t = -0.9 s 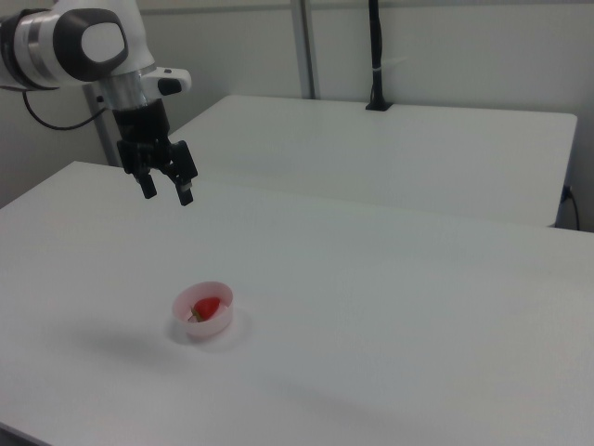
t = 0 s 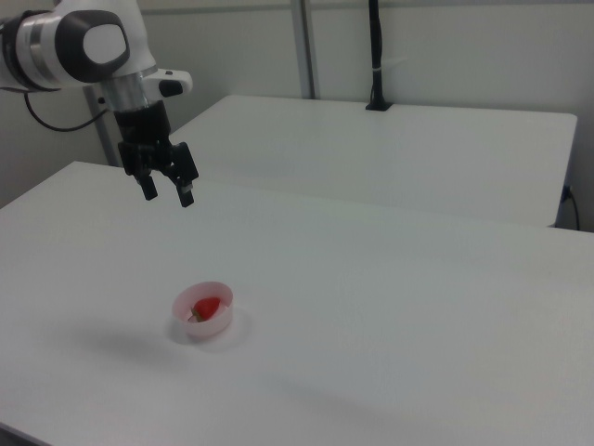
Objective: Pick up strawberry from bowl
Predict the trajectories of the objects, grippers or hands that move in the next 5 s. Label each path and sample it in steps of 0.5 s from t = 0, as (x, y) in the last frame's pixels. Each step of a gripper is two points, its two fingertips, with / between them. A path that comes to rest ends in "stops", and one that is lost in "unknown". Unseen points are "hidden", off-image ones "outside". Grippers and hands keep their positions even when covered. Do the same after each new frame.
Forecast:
red strawberry: (206, 308) (206, 308) (206, 308) (208, 309) (211, 309) (213, 309) (214, 309) (213, 307) (214, 288) (244, 279) (309, 313)
gripper: (188, 204)/(156, 199) (210, 237)/(178, 230) (211, 280)/(191, 268) (215, 306)/(201, 294) (216, 314)/(205, 304) (216, 315)/(202, 302) (218, 316)/(202, 301) (217, 321)/(203, 309) (209, 304)/(198, 296) (261, 281)/(245, 274) (332, 324)/(314, 317)

